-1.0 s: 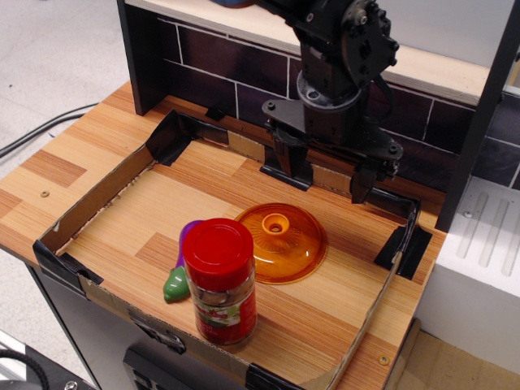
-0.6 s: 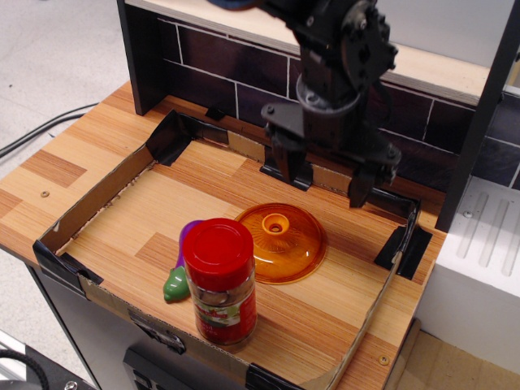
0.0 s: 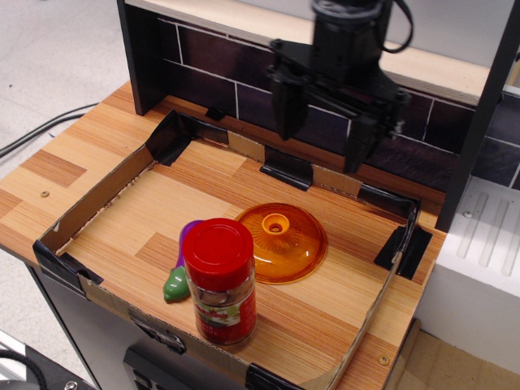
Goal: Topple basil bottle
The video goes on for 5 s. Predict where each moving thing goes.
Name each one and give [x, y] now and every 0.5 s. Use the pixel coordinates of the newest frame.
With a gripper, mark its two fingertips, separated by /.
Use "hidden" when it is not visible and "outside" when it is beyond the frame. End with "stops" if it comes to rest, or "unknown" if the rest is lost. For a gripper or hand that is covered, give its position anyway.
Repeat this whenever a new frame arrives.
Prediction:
basil bottle with red cap: [222, 286] [222, 286] [222, 286] [221, 287] [219, 289] [220, 289] [229, 286] [275, 291] [298, 303] [307, 305] [319, 312]
black robot gripper: [286, 138]/[350, 171] [248, 163]/[308, 200] [214, 195]/[272, 237] [196, 217]/[252, 265] [183, 233]/[239, 285] [187, 241]/[243, 292] [193, 232]/[257, 276] [248, 229]/[322, 260] [285, 235]/[355, 265] [302, 241]/[367, 270] [316, 243]/[383, 270]

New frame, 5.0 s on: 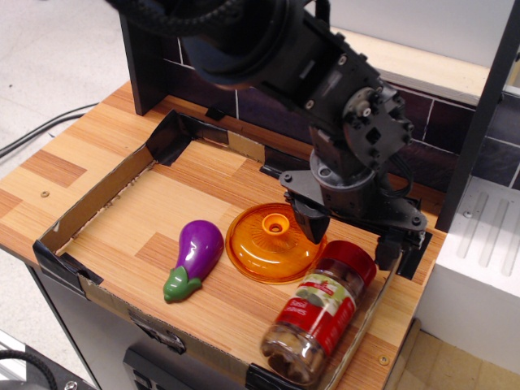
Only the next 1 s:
black robot gripper: [316, 243]/[383, 270] [310, 247]/[378, 275] [326, 210]/[400, 236]

